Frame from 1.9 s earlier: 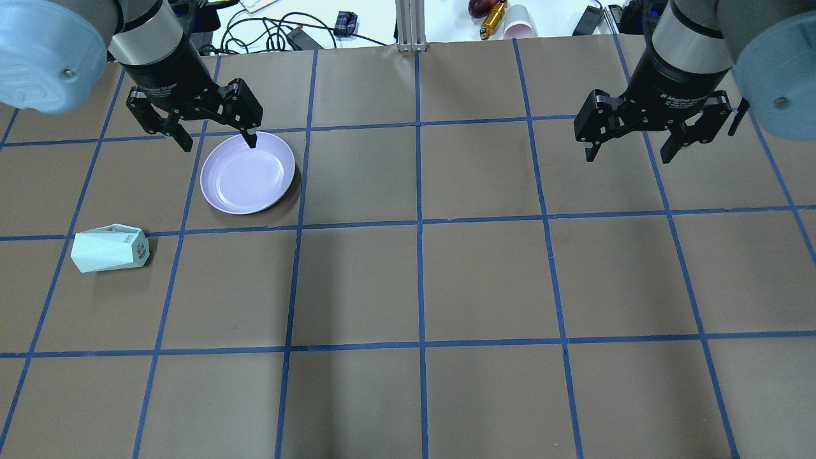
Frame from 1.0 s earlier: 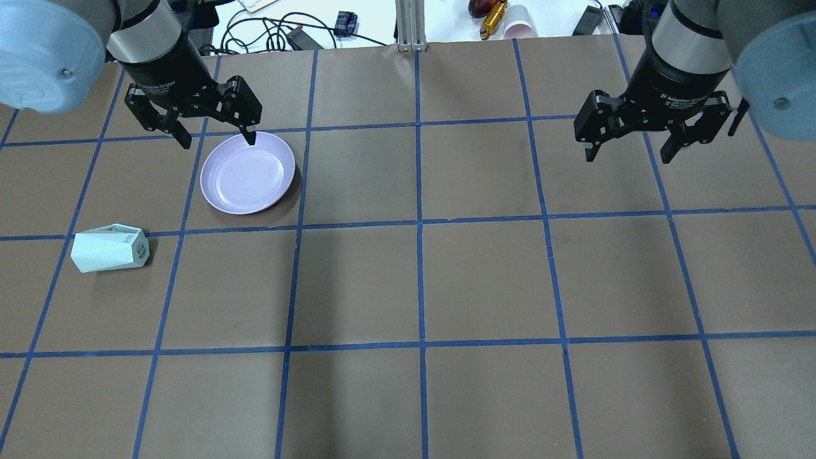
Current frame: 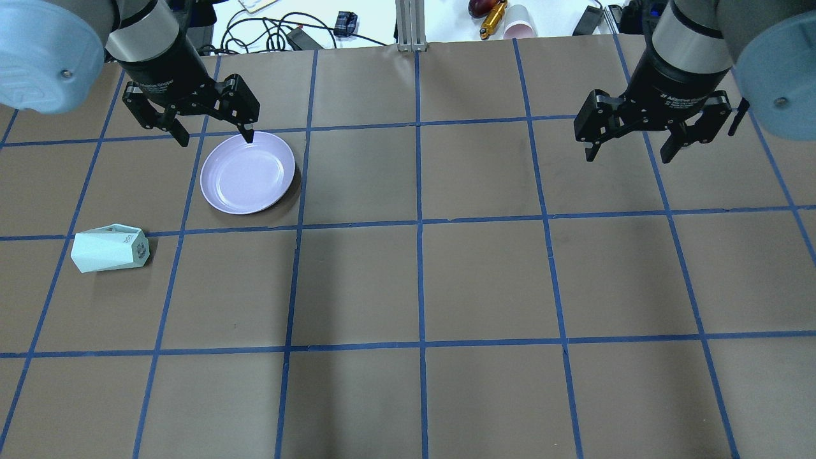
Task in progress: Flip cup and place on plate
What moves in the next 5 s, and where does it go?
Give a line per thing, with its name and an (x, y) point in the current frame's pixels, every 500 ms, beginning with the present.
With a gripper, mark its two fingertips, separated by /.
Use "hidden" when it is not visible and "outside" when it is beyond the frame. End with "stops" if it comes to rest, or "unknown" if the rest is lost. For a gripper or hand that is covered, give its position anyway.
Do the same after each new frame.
robot's left gripper: (190, 142)/(249, 138) (168, 143)/(227, 137) (99, 151)/(157, 138) (18, 178)/(74, 166) (7, 213)/(52, 202) (31, 228)/(66, 216) (49, 237)/(79, 228) (66, 238)/(93, 229) (85, 241)/(108, 231) (99, 244)/(119, 233) (104, 237)/(113, 232)

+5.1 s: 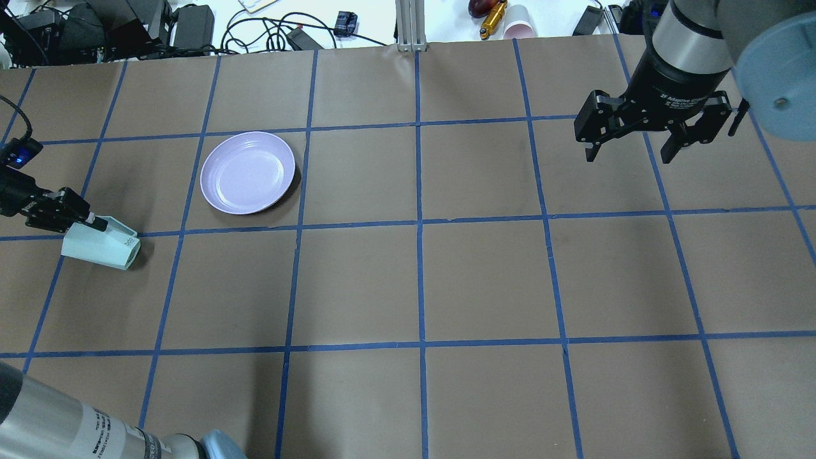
mint faceted cup: (101, 242) (83, 227) (66, 197) (118, 150) (169, 135) (202, 142) (229, 149) (233, 155) stops
robot's left gripper: (100, 232)/(107, 227) (90, 214)/(92, 213) (74, 178)/(76, 177) (131, 132)/(134, 133) (192, 118)/(195, 119) (235, 131)/(237, 131) (244, 143)/(246, 144) (246, 149)/(249, 150) (225, 139)/(256, 150) (194, 121)/(241, 130) (165, 105)/(221, 106)

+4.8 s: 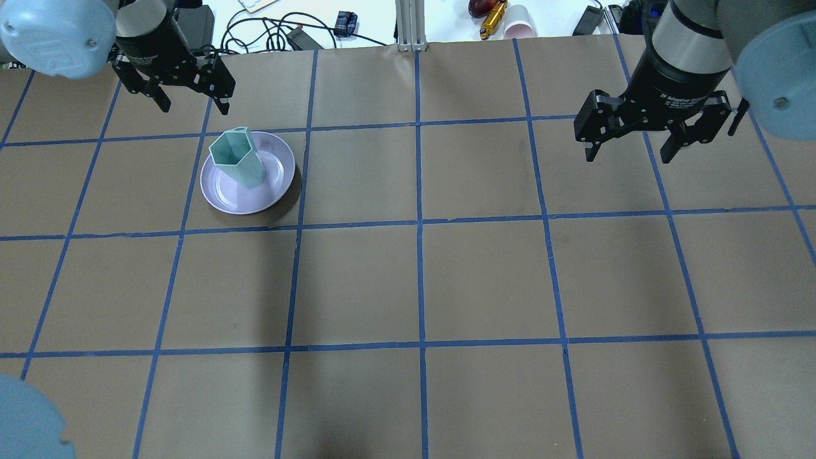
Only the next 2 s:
robot's left gripper: (171, 109)/(225, 112) (166, 104)/(224, 98) (196, 107)/(255, 100) (193, 118)/(253, 110) (189, 121)/(249, 113)

